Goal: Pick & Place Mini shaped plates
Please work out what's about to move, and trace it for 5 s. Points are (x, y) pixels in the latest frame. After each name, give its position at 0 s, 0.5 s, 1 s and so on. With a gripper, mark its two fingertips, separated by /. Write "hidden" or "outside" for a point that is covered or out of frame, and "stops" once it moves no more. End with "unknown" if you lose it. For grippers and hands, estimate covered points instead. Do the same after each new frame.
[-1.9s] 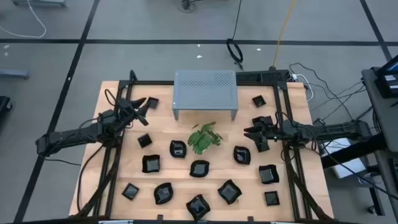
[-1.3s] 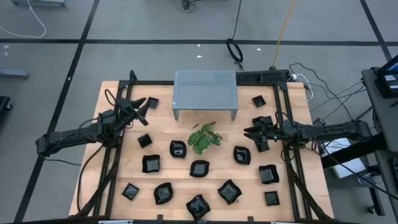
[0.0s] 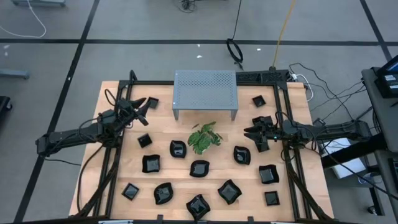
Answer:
robot's right gripper: (244, 136)/(244, 132) (244, 136)/(244, 132) (244, 136)/(244, 132) (244, 133)/(244, 130) (248, 129)/(246, 125) (244, 116)/(246, 112) (252, 96)/(256, 93) (253, 94)/(258, 94) (253, 103)/(258, 102) (253, 104)/(257, 103) (258, 104)/(260, 103)

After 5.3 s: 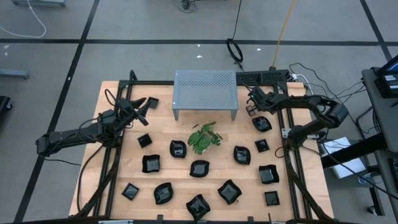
small black square plate: hidden hidden (239, 75) (235, 78) (230, 82) (226, 86) stops
robot's right gripper: (260, 104)/(260, 104) (259, 94)/(259, 93) (242, 76)/(242, 76) (223, 93)/(223, 93) (225, 91)/(225, 90) (225, 90)/(227, 86) (251, 114)/(253, 109) (255, 137)/(258, 131) (251, 127)/(256, 122) (253, 127)/(258, 124) (250, 124)/(251, 124)

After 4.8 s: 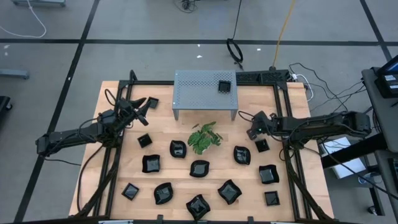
black leaf-shaped plate: hidden hidden (244, 93) (232, 91) (220, 89) (210, 87) stops
robot's left gripper: (147, 98)/(151, 102) (147, 98)/(151, 102) (147, 98)/(151, 102) (147, 98)/(151, 102) (147, 98)/(151, 102) (147, 98)/(151, 102) (147, 98)/(151, 102) (147, 98)/(151, 102) (146, 96)/(149, 99) (142, 92)/(144, 95) (154, 103)/(155, 108)
robot's right gripper: (254, 125)/(254, 125) (250, 114)/(250, 114) (235, 93)/(235, 93) (203, 93)/(203, 93) (205, 91)/(205, 91) (207, 94)/(207, 93) (203, 93)/(204, 87) (212, 84)/(214, 77) (235, 74)/(238, 67) (236, 76)/(239, 68) (234, 78)/(237, 71)

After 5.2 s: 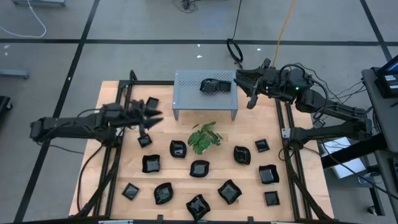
black wavy square plate: (151, 164) (151, 164) (152, 163) (152, 163) (152, 162) (152, 162) (152, 162) (158, 150) (172, 119) (185, 88) (186, 88)
robot's left gripper: (165, 115)/(165, 120) (159, 151)/(159, 157) (158, 156)/(157, 163) (158, 153)/(158, 159) (159, 147)/(159, 154) (153, 150)/(153, 156) (152, 151)/(153, 156) (155, 160)/(155, 160) (175, 125)/(175, 126) (180, 82)/(180, 82) (183, 81)/(183, 81)
robot's right gripper: (234, 79)/(237, 71) (233, 82)/(236, 75) (233, 86)/(235, 79) stops

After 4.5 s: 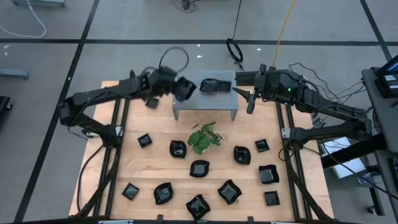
robot's left gripper: (180, 82)/(180, 82) (183, 81)/(183, 81) (183, 81)/(184, 81) (182, 81)/(186, 83) (178, 76)/(183, 79) (146, 119)/(151, 124) (139, 139)/(144, 144) (142, 142)/(146, 147) (146, 142)/(150, 147) (146, 138)/(150, 143) (148, 141)/(151, 144)

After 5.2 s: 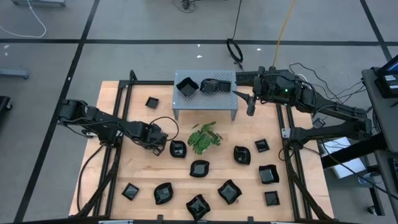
robot's left gripper: (153, 144)/(153, 144) (175, 141)/(175, 141) (186, 176)/(186, 176) (183, 176)/(183, 176) (182, 172)/(182, 173) (186, 176)/(186, 182) (178, 174)/(177, 181) (174, 175)/(175, 181) (170, 185)/(172, 191) stops
robot's right gripper: (233, 91)/(235, 83) (233, 92)/(235, 85) (233, 93)/(235, 85) (233, 92)/(235, 86) (233, 94)/(236, 88) (232, 108)/(233, 101) (223, 141)/(222, 134) (219, 163)/(216, 157) (210, 169)/(206, 165) (208, 171)/(204, 168) (207, 174)/(203, 171)

